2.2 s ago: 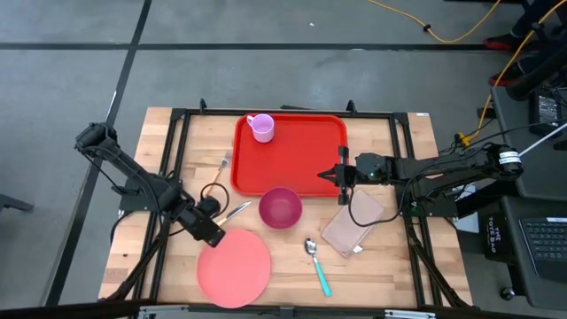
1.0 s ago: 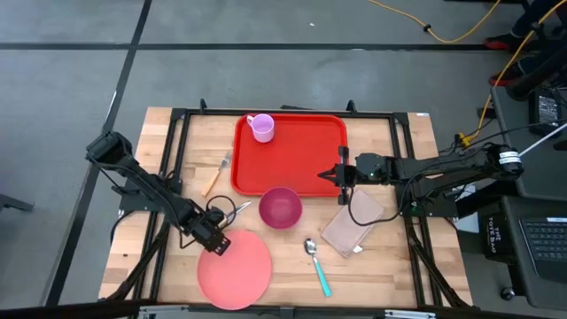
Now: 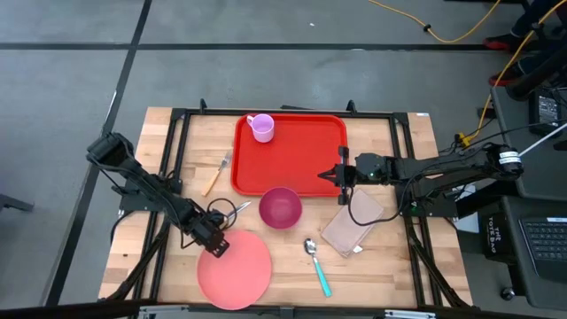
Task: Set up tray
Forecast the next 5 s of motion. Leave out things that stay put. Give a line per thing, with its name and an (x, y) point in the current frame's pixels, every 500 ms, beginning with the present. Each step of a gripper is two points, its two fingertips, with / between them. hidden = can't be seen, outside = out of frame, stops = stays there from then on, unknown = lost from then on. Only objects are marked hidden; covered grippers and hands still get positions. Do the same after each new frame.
pink plate: (234, 269) (236, 271) (238, 273) (239, 271) (238, 260) (237, 256) (241, 243) (247, 214) (251, 192) (253, 182) (251, 172)
robot's left gripper: (211, 244)/(216, 249) (212, 248)/(213, 249) (217, 254)/(217, 254) (215, 248)/(215, 248) (211, 236)/(211, 236) (210, 238)/(210, 238) (212, 223)/(212, 223) (221, 199)/(221, 199) (230, 171)/(230, 171) (231, 155)/(232, 155) (222, 136)/(222, 136)

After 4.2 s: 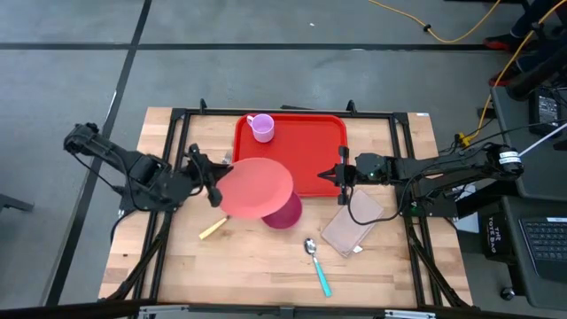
pink plate: (253, 188) (252, 178) (251, 168) (250, 158) (251, 159) (253, 159) (254, 160) (259, 163) (262, 165) (266, 165) (268, 163)
robot's left gripper: (233, 166)/(233, 167) (226, 146)/(226, 146) (226, 136)/(226, 136) (228, 139)/(228, 139) (223, 144)/(223, 144) (223, 145)/(224, 145) (230, 145)/(230, 145) (235, 149)/(235, 149) (236, 151)/(237, 151) (235, 151)/(238, 151) (241, 146)/(244, 148)

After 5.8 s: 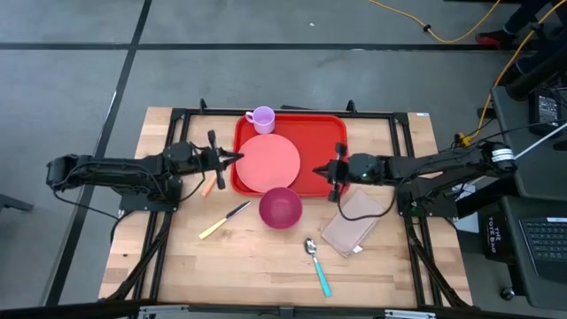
magenta bowl: (280, 208) (280, 208) (280, 208) (280, 208) (280, 208) (281, 207) (284, 206) (284, 190) (283, 174) (284, 164) (285, 167)
robot's left gripper: (244, 156)/(244, 156) (245, 160)/(245, 160) (245, 159)/(245, 159) (245, 159)/(245, 160) (245, 159)/(245, 160) (245, 159)/(245, 160) (245, 159)/(245, 160) (245, 159)/(245, 159) (251, 155)/(252, 162) (264, 157)/(262, 166) (273, 168)/(268, 176)
robot's right gripper: (312, 172)/(313, 171) (304, 193)/(304, 192) (299, 215)/(298, 213) (303, 225)/(299, 219) (302, 223)/(297, 216) (300, 219)/(298, 217) (299, 223)/(298, 222) (298, 214)/(297, 214) (298, 189)/(297, 189) (300, 181)/(299, 181) (303, 182)/(303, 181)

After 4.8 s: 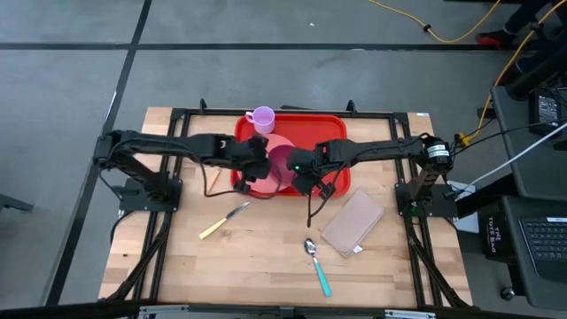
magenta bowl: (285, 165) (285, 169) (284, 168) (283, 165) (282, 162) (276, 152) (269, 145) (267, 148) (264, 151) stops
robot's left gripper: (268, 164)/(265, 172) (273, 171)/(269, 178) (272, 175)/(268, 180) (270, 178)/(270, 178) (268, 179)/(268, 179) (266, 168)/(266, 168) (261, 164)/(261, 164) (261, 165)/(261, 165) (260, 169)/(260, 169) stops
robot's right gripper: (302, 182)/(302, 181) (304, 185)/(303, 185) (304, 187)/(303, 186) (300, 182)/(297, 178) (301, 180)/(296, 175) (308, 168)/(306, 162) (304, 165)/(303, 164) stops

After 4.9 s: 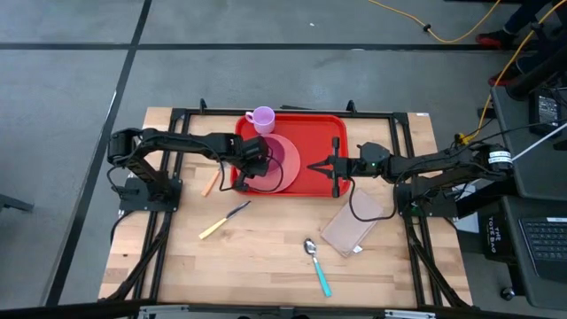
robot's left gripper: (259, 173)/(259, 173) (259, 171)/(259, 173) (261, 170)/(260, 174) (258, 164)/(256, 169) (254, 162)/(254, 162) (249, 167)/(248, 167) (244, 163)/(244, 163) stops
robot's right gripper: (307, 167)/(307, 167) (307, 167)/(307, 167) (307, 167)/(307, 167) (307, 168)/(307, 167) (307, 169)/(307, 168) (308, 171)/(308, 171) (315, 197)/(315, 197) (324, 223)/(324, 223) (340, 250)/(341, 250) (356, 251)/(357, 249) (356, 257)/(356, 256)

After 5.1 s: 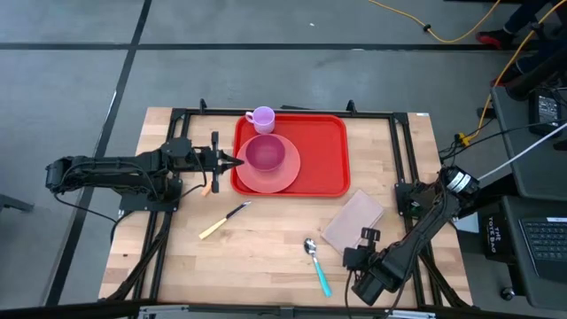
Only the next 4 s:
robot's right gripper: (356, 257)/(356, 256) (354, 260)/(354, 259) (352, 263)/(353, 256) (349, 265)/(351, 249) (348, 264)/(348, 249) (348, 262)/(348, 248) (348, 261)/(348, 247) (349, 254)/(350, 241) (347, 253)/(348, 239)

